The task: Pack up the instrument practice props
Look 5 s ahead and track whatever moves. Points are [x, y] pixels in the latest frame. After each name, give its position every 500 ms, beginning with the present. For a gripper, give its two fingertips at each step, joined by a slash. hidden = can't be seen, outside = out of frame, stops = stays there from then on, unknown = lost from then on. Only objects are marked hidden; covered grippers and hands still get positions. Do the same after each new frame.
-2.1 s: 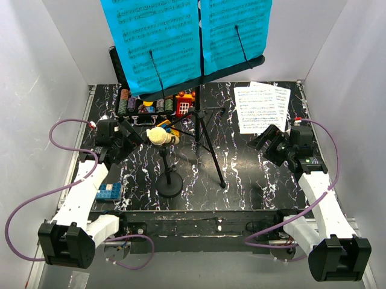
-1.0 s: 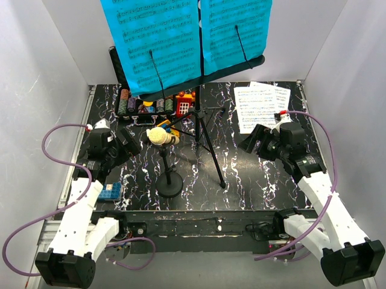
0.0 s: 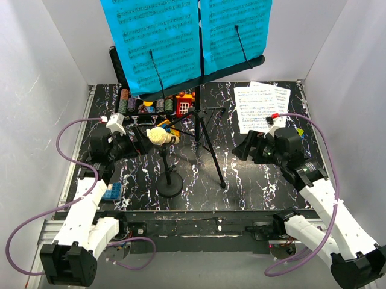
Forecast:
cream microphone: [162, 137] [162, 137] [162, 137] [162, 137] [164, 138] [161, 135] [158, 133] [158, 132] [162, 127] [168, 126] [173, 124]
black round-base microphone stand: [168, 175] [168, 175] [168, 175] [168, 175] [169, 175] [169, 179] [169, 181] [171, 176] [173, 170] [175, 168] [178, 165]
robot's left gripper: [139, 146]/[155, 142] [135, 133]/[152, 137] [147, 151]/[159, 162] [158, 152]/[166, 162] [172, 157]/[177, 164] [170, 154]/[172, 157] [168, 158]/[170, 160] [170, 152]/[172, 155] [172, 144]/[174, 147] [176, 141]/[178, 143] [175, 140]/[183, 151]
robot's right gripper: [233, 150]/[249, 152] [234, 150]/[249, 152] [232, 151]/[247, 152] [226, 152]/[241, 153] [225, 151]/[240, 152] [224, 151]/[238, 152] [203, 164]/[214, 159] [189, 165]/[199, 161] [192, 160]/[201, 154] [198, 158]/[209, 151] [200, 160]/[211, 153]

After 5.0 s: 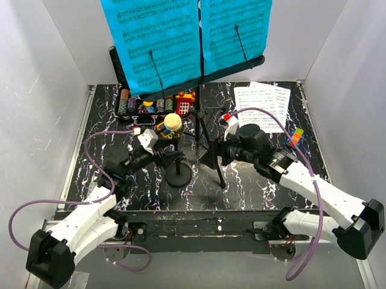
robot's left gripper: [175, 141]/[182, 151] [169, 141]/[177, 149] [166, 138]/[177, 146] [165, 130]/[182, 140] [174, 131]/[186, 140] [178, 132]/[183, 136] [175, 136]/[179, 139] [175, 140]/[180, 145] stops
robot's right gripper: [199, 160]/[211, 153] [197, 160]/[209, 156] [195, 158]/[207, 154] [195, 157]/[208, 153] [197, 158]/[210, 154] [198, 157]/[211, 153] [193, 158]/[205, 153] [185, 160]/[193, 158] [183, 161]/[188, 160] [184, 161]/[184, 161] [183, 159]/[183, 159]

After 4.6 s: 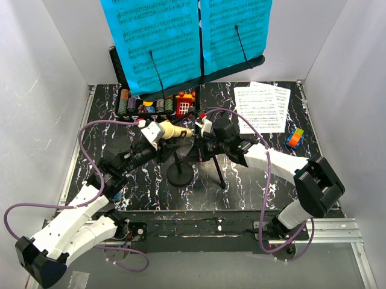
robot's right gripper: [184, 160]/[184, 160] [183, 158]/[183, 158] [184, 155]/[184, 155] [186, 158]/[199, 147] [190, 162]/[200, 155] [186, 169]/[195, 163] [180, 170]/[187, 165] [179, 168]/[183, 164] [181, 168]/[181, 168] [181, 166]/[181, 166] [179, 161]/[179, 161]

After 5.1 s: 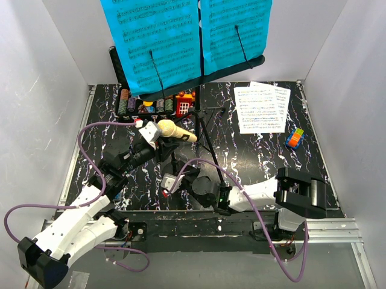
cream microphone: [176, 131] [175, 132] [174, 133] [172, 134] [169, 134] [166, 135] [165, 134] [167, 133] [168, 131] [171, 131] [172, 130]
robot's left gripper: [176, 141]/[180, 145] [176, 141]/[180, 146] [175, 142]/[179, 147] [174, 142]/[178, 147] [172, 142]/[176, 147] [167, 143]/[172, 147] [167, 143]/[172, 147] [168, 143]/[172, 147] [170, 141]/[174, 145] [173, 142]/[177, 145] [174, 140]/[178, 144]
robot's right gripper: [179, 161]/[179, 161] [181, 169]/[192, 153] [185, 159]/[194, 157] [176, 163]/[181, 166] [176, 164]/[180, 168] [177, 162]/[182, 166] [174, 165]/[176, 167] [174, 165]/[176, 166] [175, 164]/[178, 163] [178, 164]/[180, 162] [179, 163]/[180, 161]

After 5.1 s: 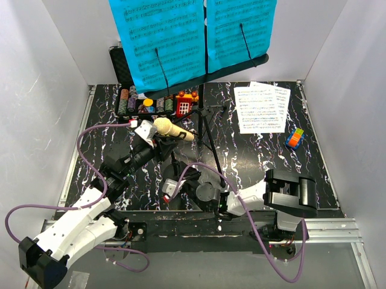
cream microphone: [173, 129] [172, 129] [170, 131] [168, 132] [168, 132] [168, 132] [168, 131] [168, 131] [171, 129] [178, 128] [183, 136]
black round-base microphone stand: [175, 166] [175, 166] [174, 166] [174, 167] [174, 167] [174, 167] [174, 167] [174, 167] [175, 167] [178, 167] [182, 171]
robot's left gripper: [174, 140]/[178, 144] [173, 140]/[178, 144] [172, 141]/[176, 144] [171, 143]/[175, 146] [170, 143]/[175, 146] [170, 142]/[175, 145] [170, 142]/[175, 145] [171, 142]/[175, 145] [173, 141]/[178, 143] [176, 140]/[181, 142] [188, 151]/[192, 154]
robot's right gripper: [179, 163]/[180, 161] [179, 166]/[192, 150] [182, 167]/[194, 163] [178, 163]/[187, 166] [176, 167]/[181, 171] [176, 169]/[178, 171] [176, 170]/[177, 171] [178, 166]/[180, 167] [179, 166]/[180, 167] [196, 161]/[202, 159] [210, 165]/[216, 162]

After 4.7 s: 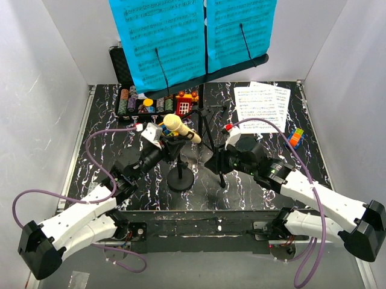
cream microphone: [181, 128] [184, 143] [185, 151] [185, 153] [185, 153] [185, 153] [185, 153] [184, 152] [183, 151] [181, 148] [179, 150]
black round-base microphone stand: [180, 167] [184, 174] stops
robot's left gripper: [181, 140]/[186, 143] [186, 158]/[191, 162] [183, 161]/[190, 166] [170, 167]/[187, 176] [168, 170]/[186, 177] [179, 164]/[190, 171] [179, 163]/[186, 168] [183, 164]/[187, 166] stops
robot's right gripper: [205, 164]/[211, 161] [211, 164]/[218, 161] [209, 164]/[217, 160] [208, 161]/[216, 157] [203, 160]/[210, 153] [197, 159]/[205, 150] [190, 160]/[198, 149] [187, 155]/[194, 144] [180, 157]/[187, 145] [178, 149]/[183, 142] [178, 147]/[183, 140]

